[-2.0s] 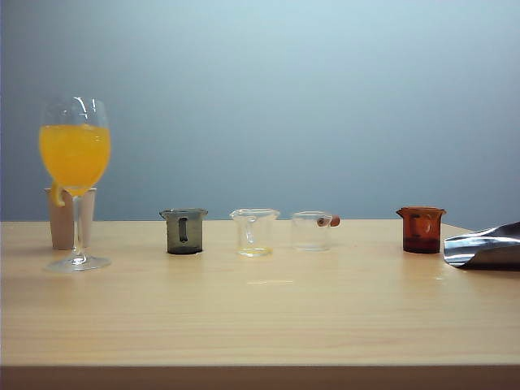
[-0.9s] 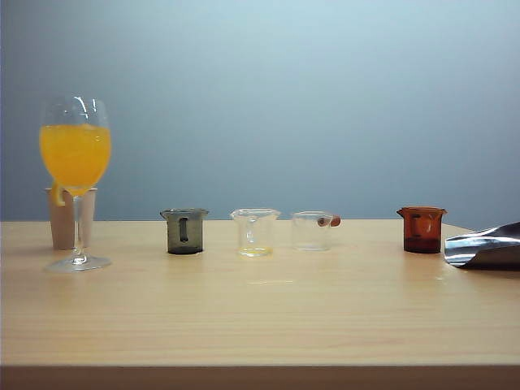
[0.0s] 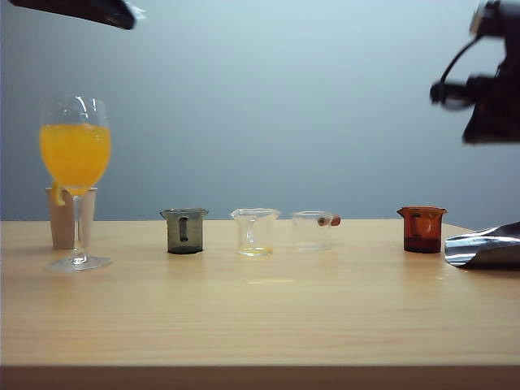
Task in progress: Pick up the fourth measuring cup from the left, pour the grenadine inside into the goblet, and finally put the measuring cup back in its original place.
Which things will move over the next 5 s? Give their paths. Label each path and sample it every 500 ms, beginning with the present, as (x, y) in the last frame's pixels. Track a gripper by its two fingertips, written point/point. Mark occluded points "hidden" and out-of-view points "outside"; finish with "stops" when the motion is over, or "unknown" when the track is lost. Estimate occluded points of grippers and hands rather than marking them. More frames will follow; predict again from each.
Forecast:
amber glass measuring cup: (422, 229) (422, 229) (422, 229) (422, 229) (422, 229) (416, 224) (398, 179) (328, 107) (237, 59) (149, 55) (123, 56)
robot's left gripper: (134, 25)/(134, 25) (163, 79)/(163, 79) (163, 81)/(163, 81) (161, 87)/(161, 87) (156, 93)/(156, 93) (149, 105)/(149, 105) (133, 95)/(133, 95) (37, 40)/(37, 40) (18, 32)/(18, 32) (7, 36)/(7, 36) outside
robot's right gripper: (467, 143)/(468, 143) (416, 200)/(459, 201) (403, 213)/(459, 209) (392, 219)/(444, 216) (387, 238)/(439, 236) (400, 236)/(428, 235) (378, 181)/(404, 182) (307, 117)/(330, 122) (208, 43)/(233, 53) (119, 63)/(146, 73) (96, 64)/(123, 65)

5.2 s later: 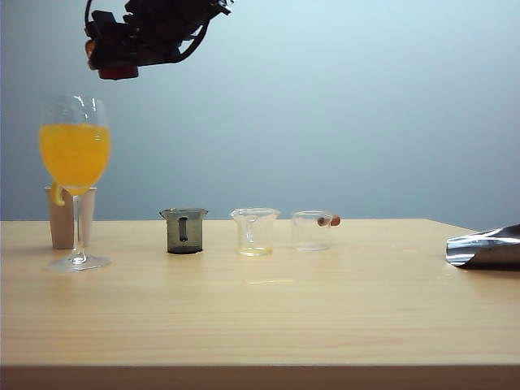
amber glass measuring cup: (115, 56) (104, 45) (92, 39) (87, 46) (90, 41) (88, 35) (85, 32) stops
robot's right gripper: (91, 64)/(118, 63) (87, 57)/(109, 48) (80, 59)/(101, 45) (79, 72)/(95, 52) (86, 68)/(99, 45) (84, 61)/(97, 38) (82, 62)/(91, 35) (80, 62)/(87, 34) (80, 62)/(86, 33) stops

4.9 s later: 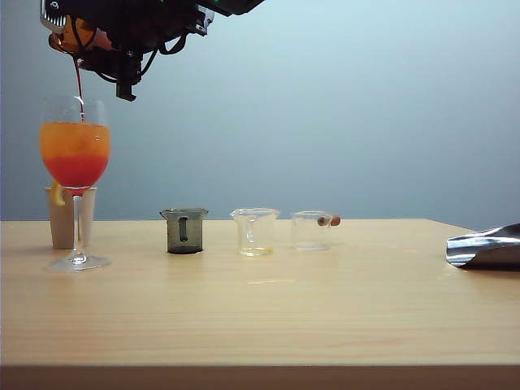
amber glass measuring cup: (81, 34) (82, 36) (83, 37) (85, 39) (85, 41) (85, 43) (87, 45) (86, 44) (83, 39) (79, 33) (87, 35)
robot's right gripper: (80, 62)/(82, 31) (81, 63)/(81, 31) (81, 62)/(80, 29) (83, 62)/(78, 29) (83, 62)/(76, 28) (83, 62)/(74, 28) (88, 63)/(77, 29) (86, 62)/(74, 28) (81, 63)/(73, 28) (74, 60)/(81, 32) (74, 56)/(93, 40)

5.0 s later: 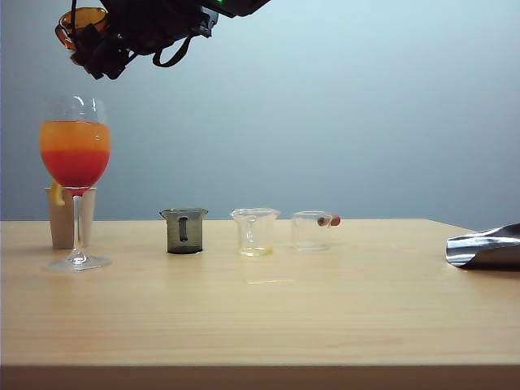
amber glass measuring cup: (87, 35) (100, 61) (147, 10) (213, 1) (290, 40) (362, 136) (379, 199) (372, 211) (377, 228) stops
robot's right gripper: (74, 56)/(93, 40) (78, 71)/(103, 66) (123, 16)/(150, 19) (190, 4)/(216, 11) (265, 36)/(290, 42) (359, 150)/(392, 154) (365, 206)/(396, 209) (356, 220)/(385, 222) (362, 234)/(391, 236) (348, 222)/(400, 226) (359, 207)/(415, 210)

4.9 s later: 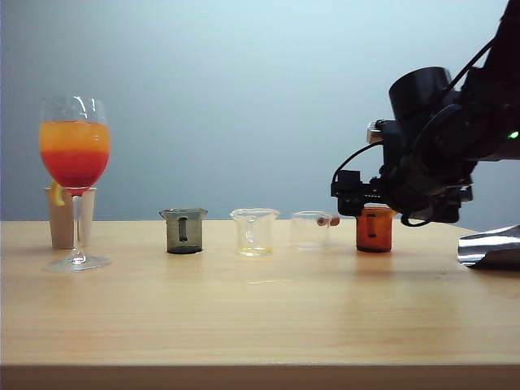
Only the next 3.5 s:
robot's right gripper: (353, 210)/(407, 214) (403, 98)/(405, 99) outside outside outside outside outside unknown

